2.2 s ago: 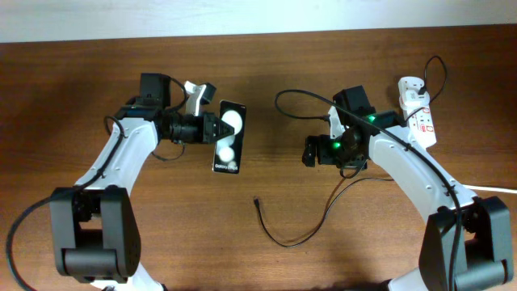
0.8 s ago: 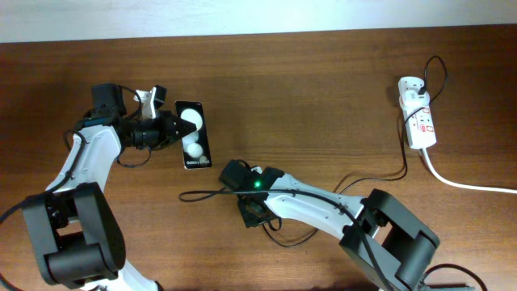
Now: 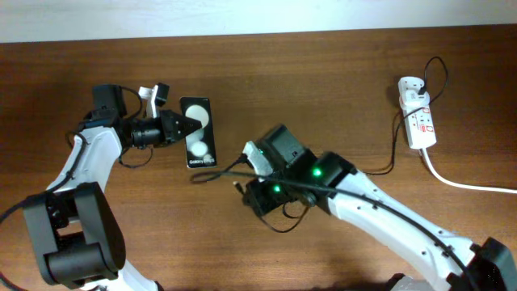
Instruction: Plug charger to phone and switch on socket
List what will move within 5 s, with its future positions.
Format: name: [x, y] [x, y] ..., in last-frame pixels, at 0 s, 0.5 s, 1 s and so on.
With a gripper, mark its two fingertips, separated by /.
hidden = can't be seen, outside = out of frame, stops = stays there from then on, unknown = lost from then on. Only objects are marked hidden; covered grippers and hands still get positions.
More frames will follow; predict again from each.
black Galaxy smartphone: [199, 133] [213, 134] [218, 134] [218, 134] [218, 134] [220, 134] [221, 133] [221, 134] [222, 135] [226, 142] [229, 152]
black charger cable: [354, 171] [346, 169] [342, 168] stops
robot's left gripper: [199, 124]/[199, 124] [222, 127]/[222, 127] [218, 126]/[219, 126] [219, 126]/[219, 126] [219, 126]/[219, 126] [222, 127]/[222, 127] [222, 126]/[222, 126] [222, 125]/[222, 125] [223, 127]/[223, 127] [216, 132]/[217, 132] [225, 141]/[226, 141]
robot's right gripper: [245, 202]/[245, 202] [226, 202]/[226, 202] [226, 190]/[226, 190] [223, 193]/[223, 193] [223, 190]/[223, 190] [223, 190]/[223, 190] [225, 187]/[225, 187] [225, 184]/[225, 184] [224, 174]/[237, 174] [250, 176]/[277, 177] [253, 180]/[282, 178]

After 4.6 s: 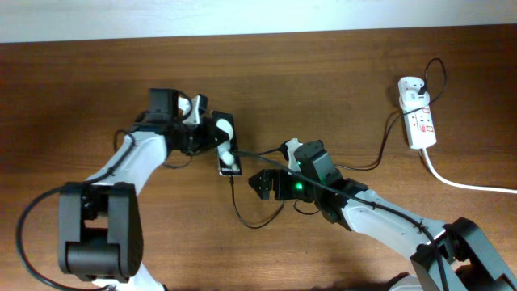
black Galaxy smartphone: [227, 144] [229, 154] [226, 154] [230, 156] stops
robot's left gripper: [225, 136]/[225, 136] [227, 145]/[228, 145] [221, 148]/[233, 144] [214, 149]/[240, 142] [207, 148]/[236, 141] [197, 148]/[230, 140] stops
robot's right gripper: [251, 181]/[279, 179] [253, 180]/[282, 178] [253, 180]/[282, 178] [253, 180]/[282, 178] [253, 180]/[282, 178] [303, 139]/[339, 148] [428, 116]/[463, 144] [423, 117]/[454, 139] [437, 113]/[464, 138] [431, 109]/[456, 135] [427, 109]/[451, 135]

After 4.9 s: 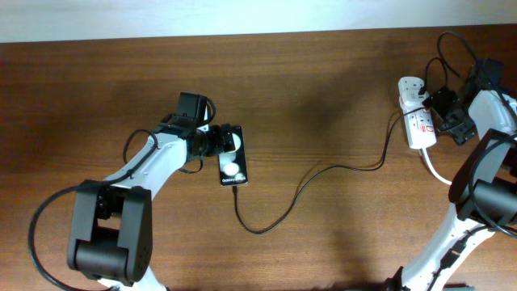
robot's left gripper: [197, 148]/[230, 140] [197, 148]/[230, 140] [197, 148]/[230, 140] [197, 148]/[230, 140] [197, 148]/[230, 140] [197, 148]/[230, 140] [197, 148]/[230, 140] [197, 148]/[230, 140] [198, 148]/[231, 140] [197, 160]/[230, 154] [189, 179]/[222, 176]
robot's right gripper: [428, 109]/[451, 135] [427, 111]/[451, 138] [427, 111]/[450, 138] [425, 112]/[449, 138] [426, 109]/[450, 135] [424, 111]/[448, 137] [429, 136]/[456, 161] stops

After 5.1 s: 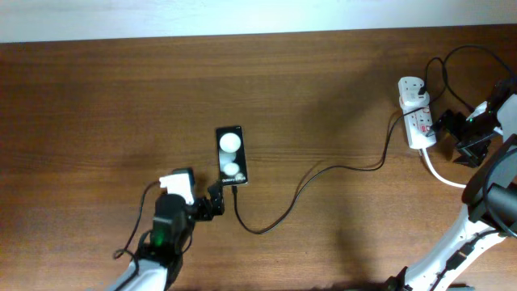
robot's left gripper: [187, 181]/[220, 180] [168, 203]/[203, 199] [145, 182]/[189, 187] stops
robot's right gripper: [427, 136]/[454, 161] [427, 135]/[453, 160] [427, 135]/[453, 160] [427, 135]/[453, 160] [427, 135]/[453, 160] [427, 135]/[453, 160] [427, 135]/[453, 160] [448, 111]/[477, 138] [442, 82]/[485, 103] [358, 176]/[395, 181] [349, 193]/[385, 194]

